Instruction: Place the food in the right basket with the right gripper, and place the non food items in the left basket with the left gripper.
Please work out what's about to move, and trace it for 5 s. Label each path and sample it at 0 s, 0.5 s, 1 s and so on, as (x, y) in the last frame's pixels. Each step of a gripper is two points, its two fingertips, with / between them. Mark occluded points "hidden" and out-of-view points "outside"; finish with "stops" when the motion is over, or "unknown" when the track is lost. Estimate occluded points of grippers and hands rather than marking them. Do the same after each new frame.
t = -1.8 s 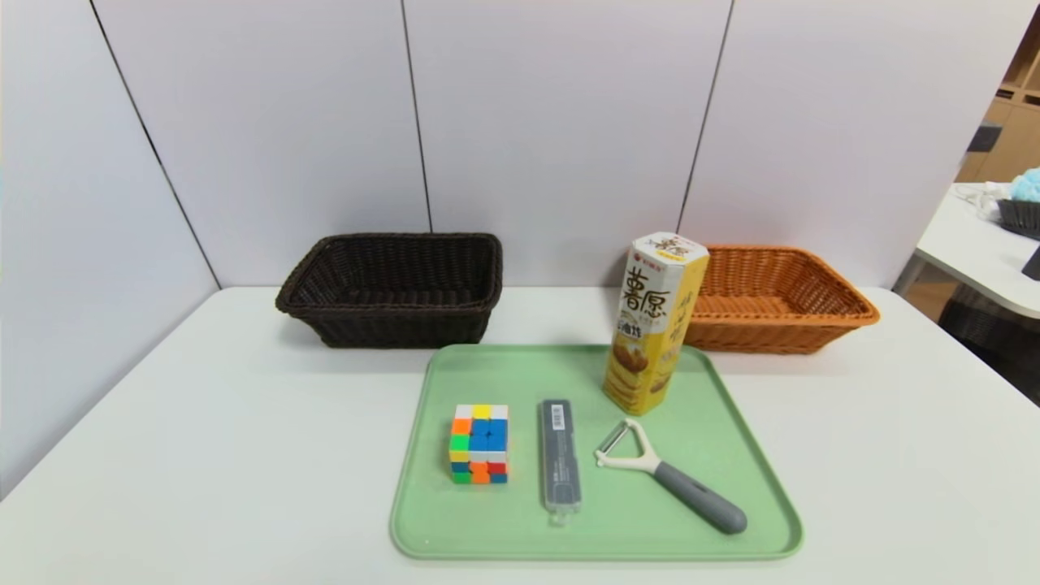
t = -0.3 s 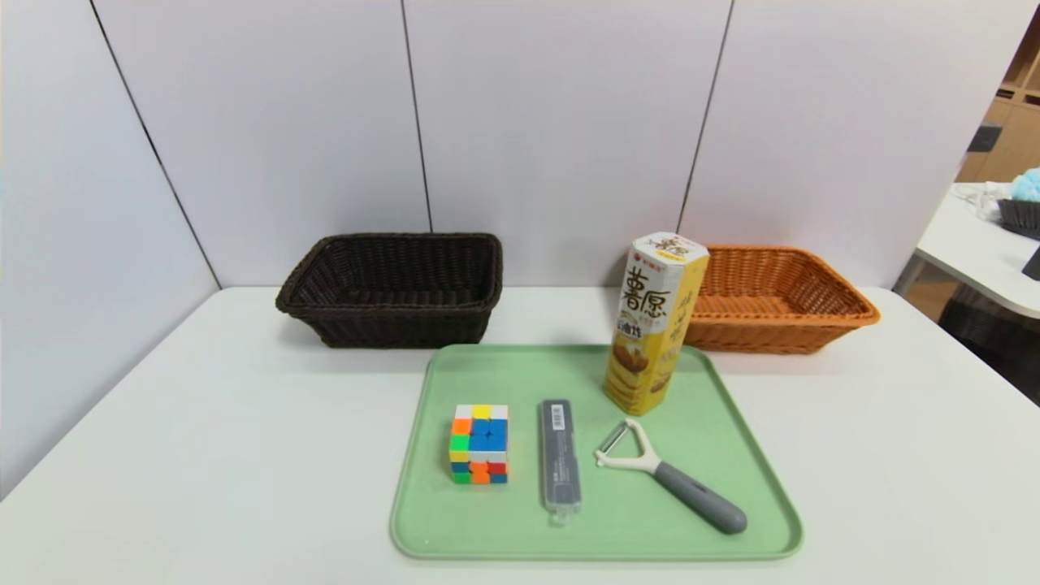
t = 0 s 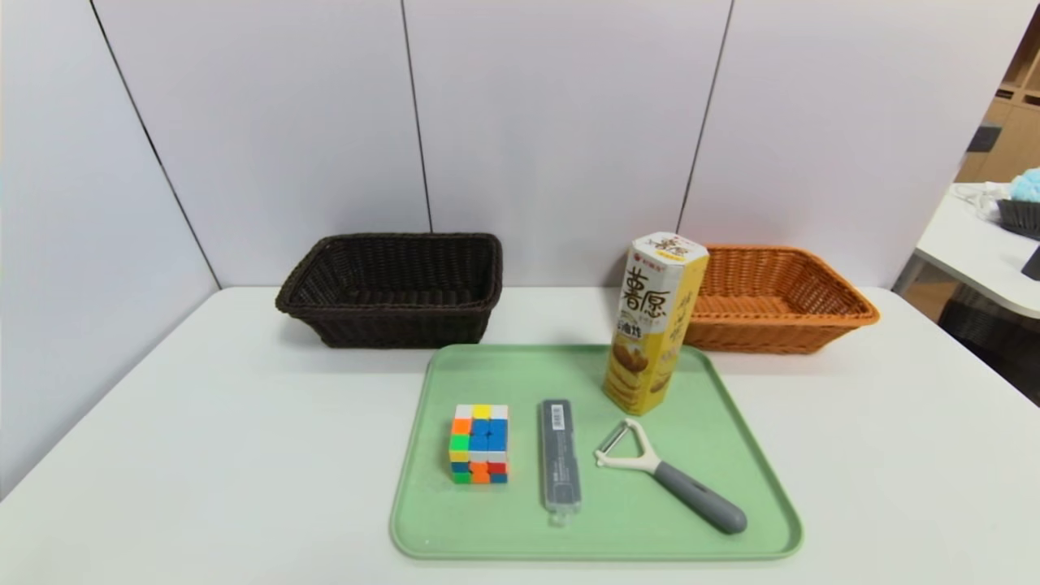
robot's left gripper: outside outside outside/(87, 353) (127, 334)/(212, 369) (239, 326)/(328, 361) (308, 353)/(392, 393) (329, 364)/(411, 407) (331, 366)/(413, 409) stops
robot's right gripper: outside outside outside (978, 378)/outside (916, 394)/(982, 341) (899, 424)/(961, 366) (827, 402)/(886, 346) (728, 368)/(786, 324) (664, 337)/(719, 300) (631, 318)/(685, 285) (619, 300)/(672, 269)

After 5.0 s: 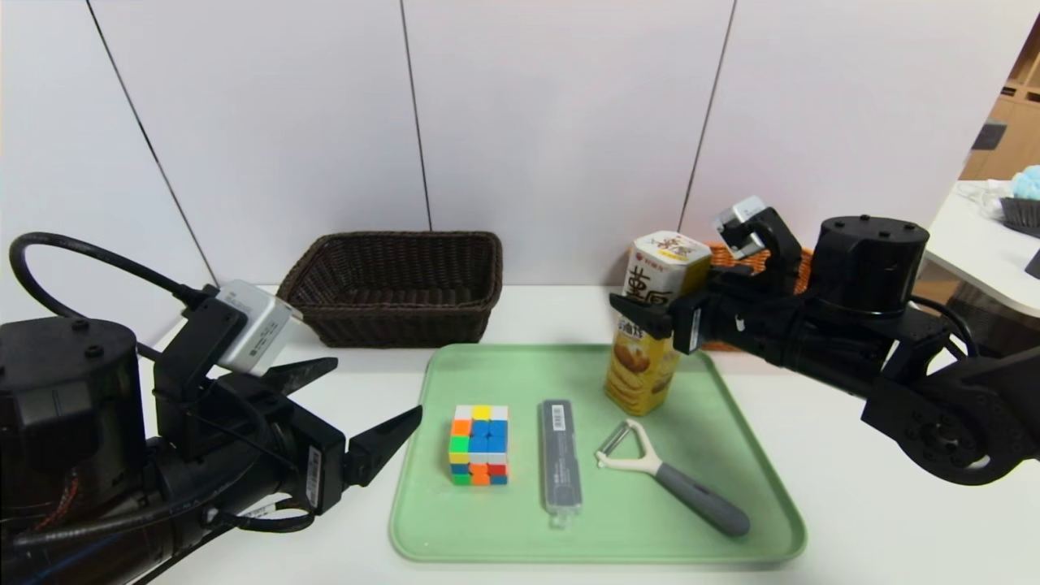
yellow chip box: (655, 323) (655, 323) (655, 320) (655, 316) (668, 275) (733, 188) (782, 136) (761, 166) (741, 196) (726, 222) (717, 236)
robot's right gripper: (619, 300)/(672, 269) (614, 300)/(668, 270) (625, 294)/(658, 275) (626, 292)/(653, 275) (635, 251)/(666, 232) (694, 164)/(729, 146) (743, 115)/(780, 100) (741, 135)/(776, 124) (712, 180)/(743, 171) (700, 196)/(730, 188) (694, 210)/(723, 202)

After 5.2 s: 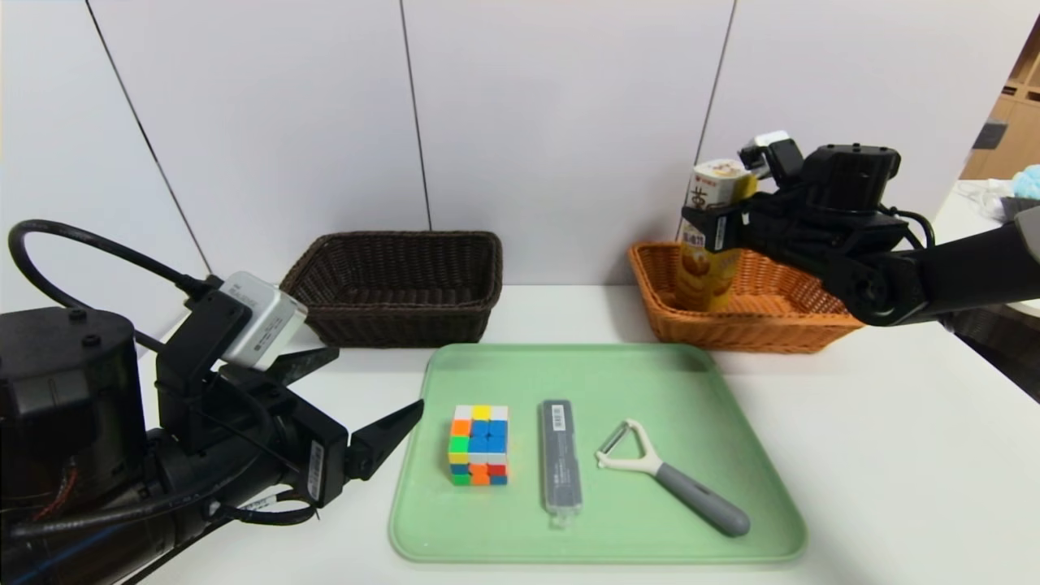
robot's left gripper: (338, 359)/(419, 407) (338, 361)/(419, 408) (337, 364)/(418, 412) (336, 368)/(416, 416) (333, 372)/(414, 421) (331, 373)/(412, 423) (329, 382)/(409, 433) (371, 395)/(457, 444) (402, 409)/(497, 443) (414, 418)/(522, 435) (421, 462)/(540, 472)
robot's right gripper: (692, 210)/(724, 201) (684, 206)/(733, 192) (694, 189)/(753, 172) (715, 180)/(782, 159) (746, 193)/(822, 163) (799, 296)/(878, 255) (823, 386)/(901, 338) (828, 401)/(907, 350) (835, 420)/(913, 367) (835, 430)/(912, 375) (835, 436)/(911, 380)

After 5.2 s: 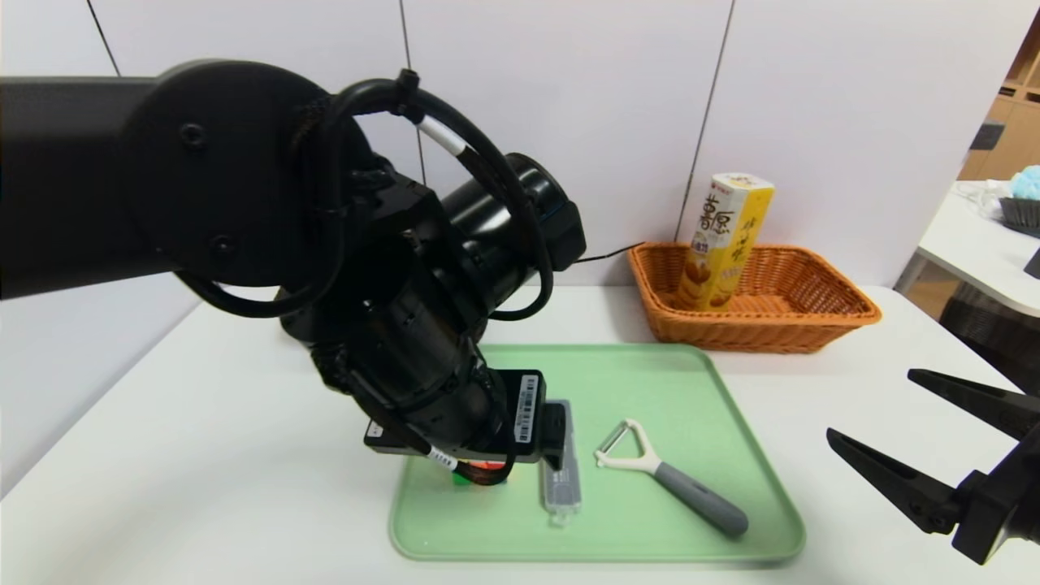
Rubik's cube: (479, 444) (479, 444) (479, 444) (479, 444) (479, 444) (479, 444) (480, 438) (481, 415) (475, 379) (420, 260) (369, 253)
robot's left gripper: (439, 449)/(553, 457) (437, 415)/(533, 412) (427, 423)/(519, 417) (436, 431)/(528, 426) (441, 439)/(531, 436) (443, 446)/(531, 444) (461, 447)/(510, 446) (458, 446)/(507, 445) (458, 374)/(514, 383) (392, 247)/(442, 259) (338, 230)/(380, 236)

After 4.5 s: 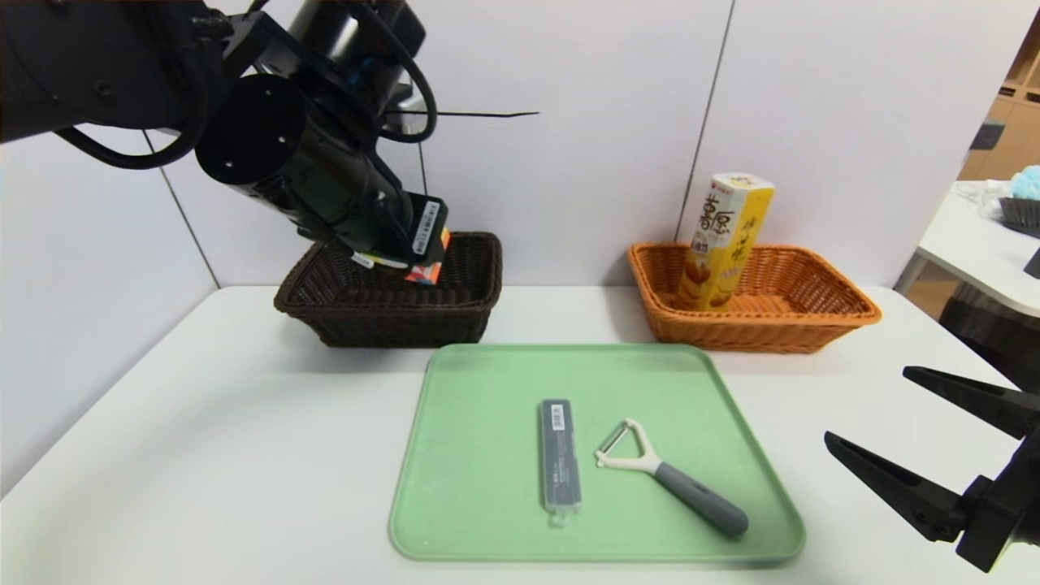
Rubik's cube: (416, 252) (366, 253) (352, 272) (355, 292) (356, 295) (356, 296) (356, 296) hidden hidden hidden hidden
robot's left gripper: (387, 241)/(436, 252) (337, 233)/(378, 239) (333, 276)/(369, 279) (343, 294)/(378, 296) (331, 285)/(383, 287) (347, 238)/(417, 242) (382, 267)/(485, 276) (439, 397)/(565, 410) (479, 443)/(589, 456) (504, 448)/(601, 459) (501, 453)/(590, 464)

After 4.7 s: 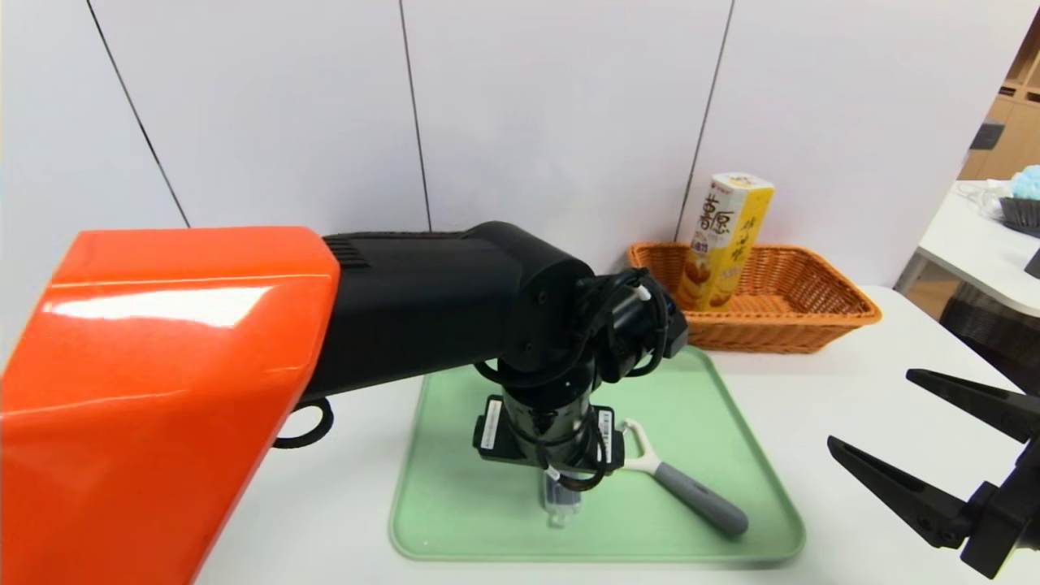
gray plastic blade case: (559, 460) (559, 460) (559, 460) (549, 458) (543, 445) (528, 378) (413, 223) (390, 229) (403, 255) (407, 262) (409, 266)
robot's left gripper: (503, 451)/(596, 462) (504, 453)/(592, 463) (502, 453)/(587, 463) (516, 455)/(565, 460) (529, 450)/(557, 453) (518, 384)/(549, 392) (405, 222)/(434, 229) (377, 223)/(401, 229) (392, 250)/(412, 257) (408, 268)/(425, 276) (404, 263)/(418, 276)

